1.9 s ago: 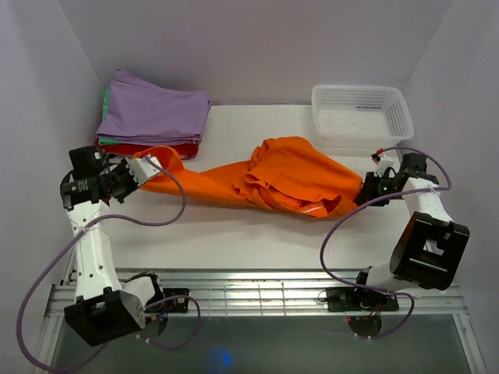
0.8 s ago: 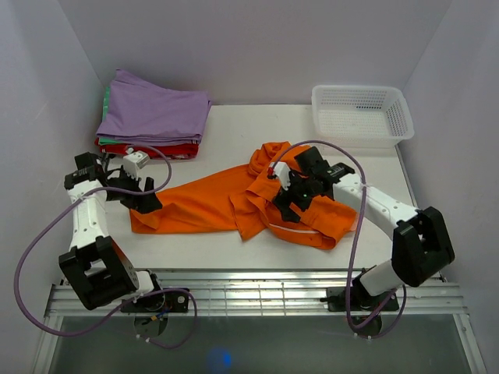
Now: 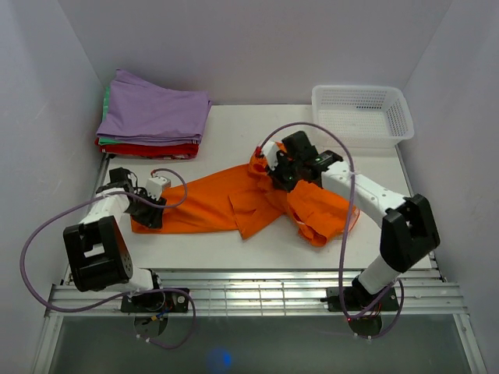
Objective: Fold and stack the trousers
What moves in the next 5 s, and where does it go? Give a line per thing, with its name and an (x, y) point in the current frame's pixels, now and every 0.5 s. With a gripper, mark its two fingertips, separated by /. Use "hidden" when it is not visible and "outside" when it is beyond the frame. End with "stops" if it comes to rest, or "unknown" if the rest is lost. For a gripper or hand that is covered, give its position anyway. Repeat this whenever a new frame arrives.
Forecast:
orange trousers: (252, 200) (262, 196) (268, 194) (265, 197) (272, 198) (285, 201) (296, 204) (295, 203) (292, 202) stops
robot's left gripper: (153, 220)/(162, 226) (127, 205)/(127, 205) (114, 158)/(129, 176) (197, 209)/(203, 228) (190, 226)/(190, 226) (159, 190)/(159, 190) (135, 165)/(135, 165) (122, 139)/(146, 149) (101, 201)/(123, 207) (118, 202)/(135, 210) (126, 197)/(141, 205)
robot's right gripper: (275, 186)/(275, 186) (362, 142)/(363, 141) (380, 163)/(380, 163) (379, 173)/(379, 173) (384, 173)/(384, 173) (412, 180)/(412, 180) (428, 185)/(428, 185) (399, 156)/(424, 144) (398, 233)/(419, 222) (400, 266)/(423, 254) (394, 269)/(408, 255)

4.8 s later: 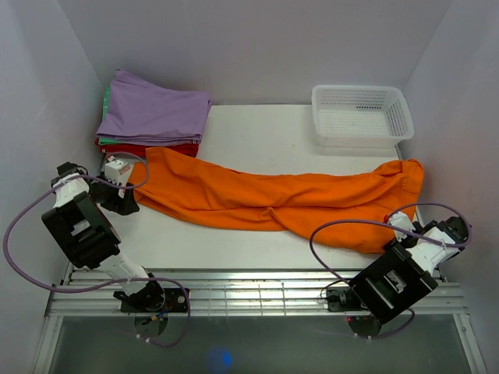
orange trousers: (292, 202) (289, 201) (285, 201) (286, 203) (283, 200) (280, 202) (281, 210) (281, 210) (281, 210) (281, 210) (271, 205)
robot's left gripper: (122, 200)/(139, 208) (134, 201)/(137, 202) (94, 191)/(94, 191) (135, 201)/(147, 209) (149, 199)/(159, 204) (124, 184)/(124, 184) (92, 199)/(104, 215) (121, 178)/(138, 186) (137, 177)/(154, 181) (151, 181)/(151, 181) (111, 158)/(111, 158)
robot's right gripper: (398, 268)/(418, 253) (404, 257)/(405, 256) (445, 211)/(445, 211) (431, 218)/(432, 218) (435, 210)/(436, 209) (431, 208)/(431, 208) (431, 243)/(441, 222) (402, 201)/(415, 189) (401, 188)/(421, 175) (394, 177)/(406, 172) (421, 173)/(421, 173)

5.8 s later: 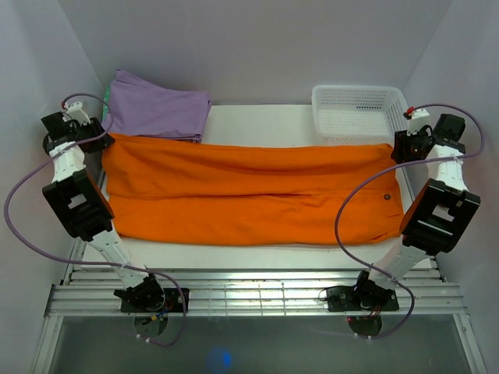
orange trousers: (249, 193) (249, 195) (249, 195) (249, 194) (251, 194) (248, 196) (247, 196) (245, 189) (243, 180) (256, 194) (262, 211)
robot's left gripper: (105, 142)/(114, 140) (87, 182)/(110, 187) (108, 235)/(127, 245) (112, 233)/(112, 234) (88, 216)/(88, 216) (91, 218)/(91, 218) (99, 216)/(99, 216) (97, 191)/(97, 191) (105, 190)/(105, 190) (103, 238)/(103, 239) (82, 194)/(96, 211)
robot's right gripper: (393, 156)/(405, 154) (410, 197)/(431, 182) (378, 260)/(388, 242) (389, 240)/(389, 240) (418, 209)/(418, 209) (391, 249)/(397, 230) (388, 235)/(391, 221) (404, 182)/(404, 181) (401, 184)/(402, 184) (414, 245)/(415, 240) (424, 206)/(431, 190)

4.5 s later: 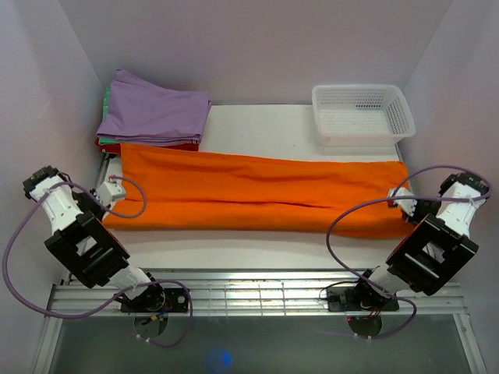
orange trousers: (256, 194) (262, 211) (262, 211) (262, 211) (262, 211) (262, 211) (261, 211) (258, 210) (255, 212) (255, 213) (258, 208)
robot's left gripper: (101, 226)/(101, 226) (76, 196)/(90, 215) (111, 185)/(126, 190) (100, 144)/(118, 151) (118, 148)/(134, 152) (119, 145)/(134, 148) (127, 147)/(131, 148) (118, 148)/(118, 148) (114, 159)/(114, 159) (115, 163)/(115, 163) (111, 155)/(111, 155)
robot's right gripper: (419, 230)/(419, 229) (433, 207)/(440, 190) (376, 211)/(383, 200) (388, 171)/(399, 156) (394, 171)/(406, 157) (392, 173)/(401, 161) (391, 173)/(391, 172) (415, 163)/(416, 163) (388, 177)/(403, 162) (379, 170)/(388, 165) (397, 159)/(397, 159)

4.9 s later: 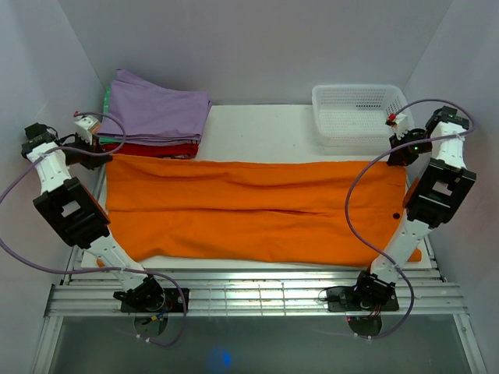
orange trousers: (257, 210) (269, 195) (271, 191) (268, 192) (268, 195) (265, 197) (262, 197) (262, 197) (262, 196) (262, 188) (262, 186)
robot's left gripper: (112, 157)/(112, 157) (97, 142)/(97, 142) (88, 139)/(88, 139) (95, 141)/(95, 141) (100, 154)/(100, 154) (97, 152)/(97, 152) (95, 136)/(115, 136) (116, 213)/(130, 226) (140, 247)/(142, 250) (125, 204)/(130, 209) (118, 211)/(129, 229)
robot's right gripper: (389, 163)/(389, 163) (424, 139)/(424, 139) (433, 147)/(433, 147) (422, 136)/(422, 136) (426, 145)/(427, 145) (417, 146)/(417, 146) (394, 130)/(414, 118) (414, 218)/(424, 199) (385, 249)/(388, 234) (378, 222)/(378, 222) (379, 227)/(385, 208)

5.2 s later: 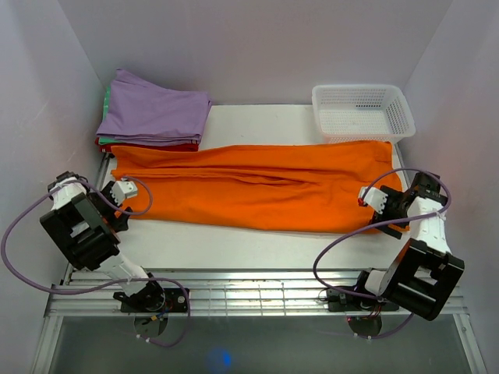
orange trousers: (262, 186) (261, 186) (261, 175) (254, 208) (253, 221) stops
robot's left gripper: (118, 209)/(128, 227) (119, 211)/(126, 225) (109, 196)/(109, 196) (103, 232)/(104, 235) (92, 198)/(104, 213) (101, 142)/(118, 151) (118, 135)/(130, 151) (123, 147)/(126, 152) (126, 156)/(126, 156) (122, 150)/(126, 158) (122, 153)/(124, 159)
robot's right gripper: (386, 230)/(393, 207) (389, 225)/(391, 211) (404, 190)/(404, 190) (402, 244)/(402, 241) (413, 210)/(419, 193) (384, 170)/(395, 156) (387, 168)/(397, 152) (387, 167)/(396, 152) (382, 164)/(391, 149) (383, 161)/(393, 145) (386, 161)/(395, 146)

